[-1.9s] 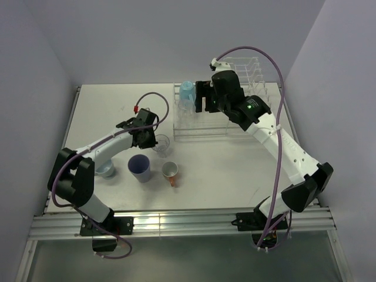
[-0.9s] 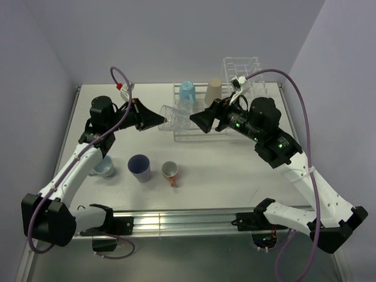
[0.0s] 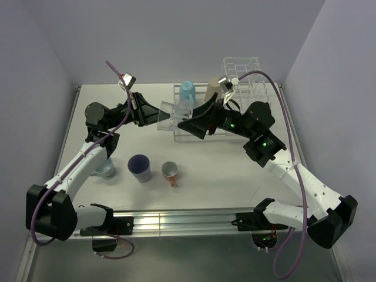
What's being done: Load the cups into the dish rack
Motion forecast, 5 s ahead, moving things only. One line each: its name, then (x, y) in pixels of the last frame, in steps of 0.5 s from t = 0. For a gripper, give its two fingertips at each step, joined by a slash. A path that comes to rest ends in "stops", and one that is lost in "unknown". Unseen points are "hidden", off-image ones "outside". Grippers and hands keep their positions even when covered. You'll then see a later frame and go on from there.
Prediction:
large clear glass: (173, 117) (173, 116) (174, 117) (173, 117) (181, 112) (192, 105) (203, 103) (203, 104) (204, 105) (204, 107) (205, 108)
robot's left gripper: (170, 115)/(170, 115) (170, 114)/(170, 114) (168, 113)/(168, 113) (169, 114)/(169, 114) (165, 111)/(166, 111) (137, 96)/(141, 93) (132, 106)/(138, 103) (132, 107)/(138, 105) stops
robot's right gripper: (179, 123)/(183, 114) (178, 121)/(182, 114) (175, 122)/(179, 115) (176, 122)/(179, 116) (178, 121)/(183, 116) (194, 88)/(209, 89) (198, 103)/(213, 102) (200, 104)/(214, 103) (200, 108)/(214, 106) (200, 108)/(214, 106) (198, 106)/(215, 103)

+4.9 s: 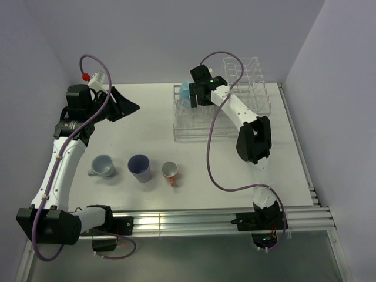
purple cup: (140, 168) (140, 168) (140, 168) (140, 168) (140, 168) (141, 168) (152, 142) (173, 100) (189, 107) stops
robot's left gripper: (133, 109)/(139, 106) (130, 117)/(136, 114) (114, 143)/(121, 139) (123, 158)/(129, 156) (126, 164)/(133, 161) (128, 167)/(133, 165) (134, 153)/(134, 153) (163, 105)/(163, 105) (175, 106)/(175, 106) (177, 104)/(177, 104) (181, 105)/(181, 105)
robot's right gripper: (198, 106)/(215, 104) (198, 102)/(216, 100) (195, 91)/(217, 89) (198, 99)/(220, 96) (199, 101)/(221, 99) (199, 103)/(221, 101) (201, 103)/(223, 101) (206, 100)/(226, 97) (207, 104)/(218, 100) (203, 111)/(206, 105) (201, 113)/(203, 107)

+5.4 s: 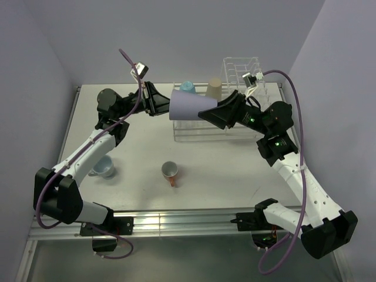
purple cup: (193, 106) (194, 104) (199, 98) (204, 90) (195, 107) (191, 111) (193, 108) (198, 111) (202, 109) (205, 111) (202, 113)
robot's left gripper: (181, 105)/(181, 105) (181, 107)/(181, 105) (146, 90)/(147, 87) (137, 100)/(141, 95) (136, 106)/(140, 102) (135, 107)/(140, 103) (135, 108)/(140, 104) (135, 109)/(140, 105) (136, 110)/(141, 106) (143, 113)/(148, 109) (144, 115)/(149, 111)
robot's right gripper: (199, 113)/(201, 109) (198, 110)/(202, 107) (203, 107)/(212, 106) (205, 93)/(221, 93) (192, 108)/(207, 106) (188, 114)/(203, 111) (189, 116)/(204, 112) (190, 120)/(205, 115) (196, 117)/(211, 112) (199, 121)/(214, 115) (196, 123)/(210, 116)

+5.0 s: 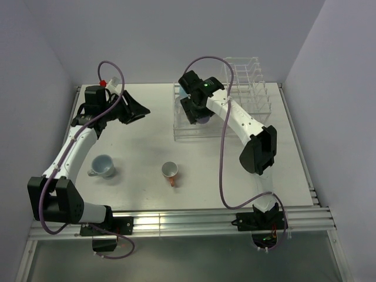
purple cup: (202, 113) (202, 115) (200, 115) (198, 115) (198, 115) (196, 113) (193, 110) (191, 108) (189, 107) stops
sky blue mug: (187, 92) (187, 92) hidden hidden hidden hidden hidden (192, 87) stops
robot's left gripper: (144, 115)/(149, 111) (144, 116)/(150, 112) (145, 116)/(150, 112) (145, 116)/(150, 113) (145, 117)/(150, 113) (145, 117)/(150, 113) (144, 117)/(149, 113) (144, 118)/(150, 114) (147, 121)/(153, 116) (156, 127)/(161, 122) (154, 125)/(159, 120)
robot's right gripper: (196, 123)/(210, 116) (196, 126)/(210, 119) (194, 127)/(207, 120) (191, 125)/(204, 118) (191, 125)/(204, 118) (189, 123)/(202, 116) (187, 120)/(201, 114) (186, 117)/(200, 112) (183, 114)/(198, 109) (182, 111)/(197, 106) (182, 107)/(197, 102)

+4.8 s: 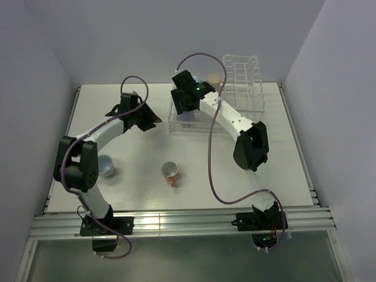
pale grey-blue teacup: (103, 166) (103, 166) (103, 166) (103, 166) (103, 166) (103, 162) (107, 138) (126, 114) (152, 110) (179, 106) (181, 106)
robot's left gripper: (155, 125)/(161, 121) (154, 124)/(159, 119) (116, 119)/(124, 112) (100, 152)/(109, 145) (104, 162)/(112, 155) (106, 163)/(111, 158) (110, 154)/(110, 153) (132, 102)/(133, 102) (171, 103)/(171, 103) (176, 103)/(176, 103) (177, 104)/(177, 104)
robot's right gripper: (182, 111)/(197, 106) (185, 103)/(202, 99) (183, 120)/(200, 116) (180, 132)/(197, 127) (181, 135)/(197, 130) (181, 137)/(198, 131) (181, 137)/(198, 131) (194, 113)/(209, 112) (188, 115)/(196, 111) (188, 114)/(194, 110) (189, 112)/(193, 110)

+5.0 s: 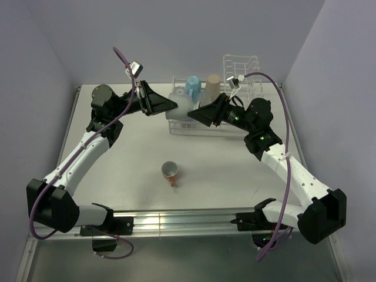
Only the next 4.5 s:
pale grey-blue teacup: (181, 106) (183, 108) (186, 109) (192, 110) (194, 105) (198, 104) (202, 102) (203, 105) (204, 109) (206, 110)
robot's left gripper: (177, 104)/(177, 104) (179, 105)/(179, 104) (182, 105)/(182, 104) (186, 103)/(187, 101) (188, 98)/(190, 95) (187, 96)/(190, 93) (174, 94)/(178, 90) (165, 90)/(170, 86) (161, 90)/(166, 87) (160, 91)/(165, 88)
robot's right gripper: (189, 112)/(193, 110) (190, 114)/(195, 113) (192, 114)/(200, 114) (197, 111)/(208, 112) (198, 104)/(211, 106) (201, 102)/(214, 104) (202, 99)/(216, 102) (201, 101)/(216, 102) (201, 108)/(216, 108) (202, 109)/(217, 108)

